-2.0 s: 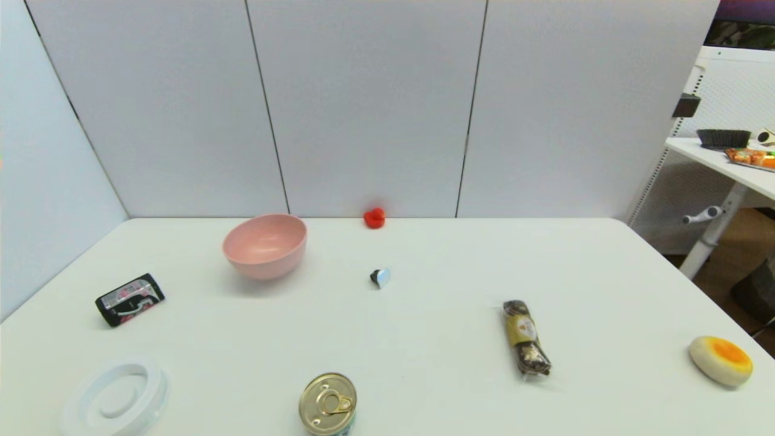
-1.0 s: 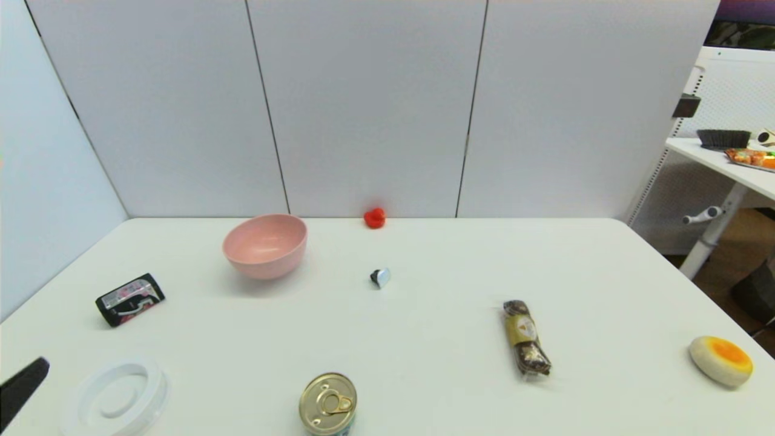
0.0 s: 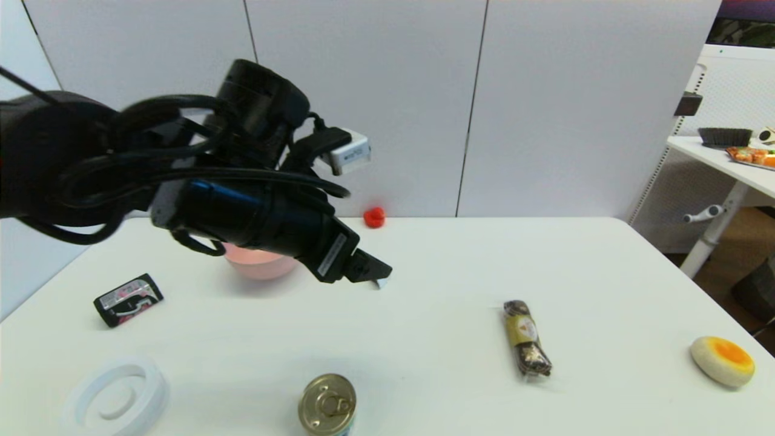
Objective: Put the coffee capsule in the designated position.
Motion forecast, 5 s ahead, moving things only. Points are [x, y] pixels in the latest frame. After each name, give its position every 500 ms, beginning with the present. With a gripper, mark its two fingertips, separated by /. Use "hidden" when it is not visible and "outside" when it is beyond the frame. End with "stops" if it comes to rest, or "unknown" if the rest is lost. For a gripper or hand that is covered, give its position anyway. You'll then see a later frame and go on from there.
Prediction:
robot's left gripper: [348, 233]/[394, 272] [366, 252]/[410, 280] [352, 249]/[395, 273] [352, 255]/[395, 279] [350, 258]/[392, 281] [348, 258]/[390, 281] [353, 269]/[394, 292] [361, 268]/[401, 289] [359, 267]/[398, 287] [352, 272]/[392, 293] [353, 272]/[392, 293]

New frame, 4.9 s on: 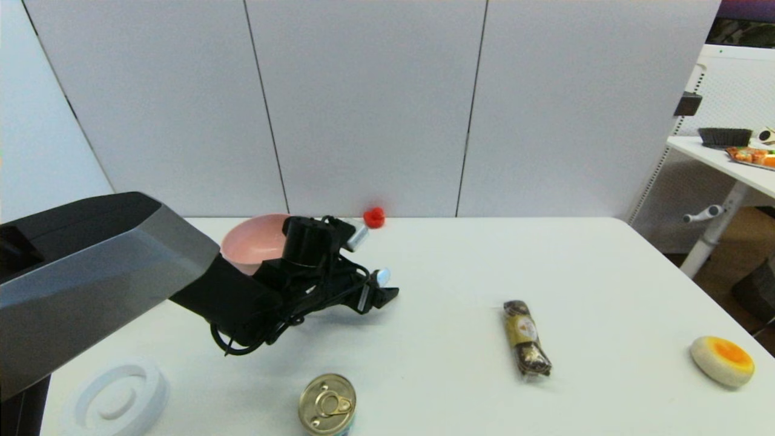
small coffee capsule: [380, 279] [380, 279] [380, 279] [379, 277] [353, 248] [319, 214] [229, 179] [193, 212] [192, 240] [205, 253] [209, 264]
robot's left gripper: [353, 272]/[392, 293] [353, 272]/[392, 293] [364, 275]/[384, 285] [371, 279]/[379, 284] [368, 265]/[377, 270] [309, 206]/[319, 210] [186, 188]/[198, 189] [173, 232]/[185, 232] [193, 256]/[203, 256] [192, 253]/[213, 255] [169, 238]/[208, 243]

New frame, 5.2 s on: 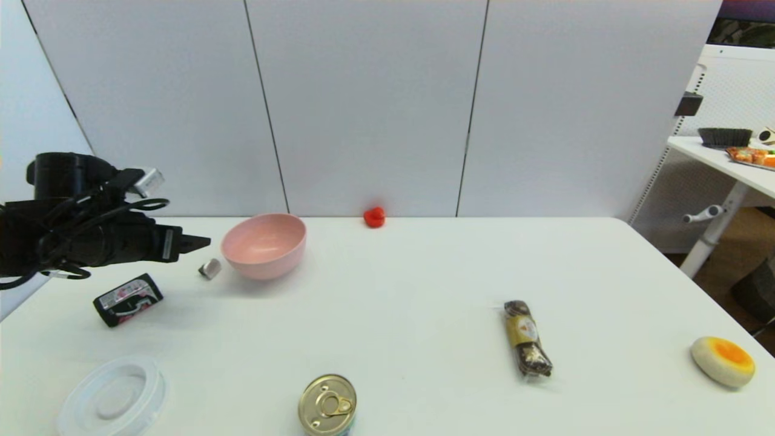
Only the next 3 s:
robot's left gripper: [135, 241]/[184, 248] [66, 298]/[139, 319] outside/[79, 431] outside stops

